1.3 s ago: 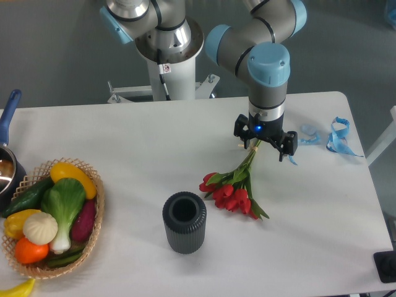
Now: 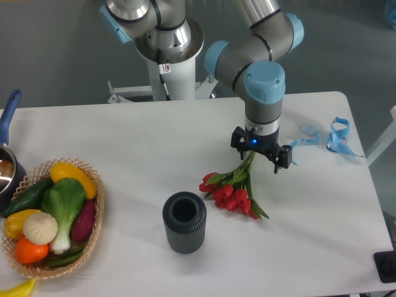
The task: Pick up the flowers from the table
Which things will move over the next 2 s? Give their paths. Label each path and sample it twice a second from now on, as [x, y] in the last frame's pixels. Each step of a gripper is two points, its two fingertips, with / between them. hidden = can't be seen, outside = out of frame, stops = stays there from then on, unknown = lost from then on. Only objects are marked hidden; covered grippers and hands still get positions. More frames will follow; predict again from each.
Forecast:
gripper: [275, 170]/[245, 158] [270, 176]/[241, 162] [260, 172]/[232, 158] [259, 173]/[232, 159] [245, 168]/[244, 168]

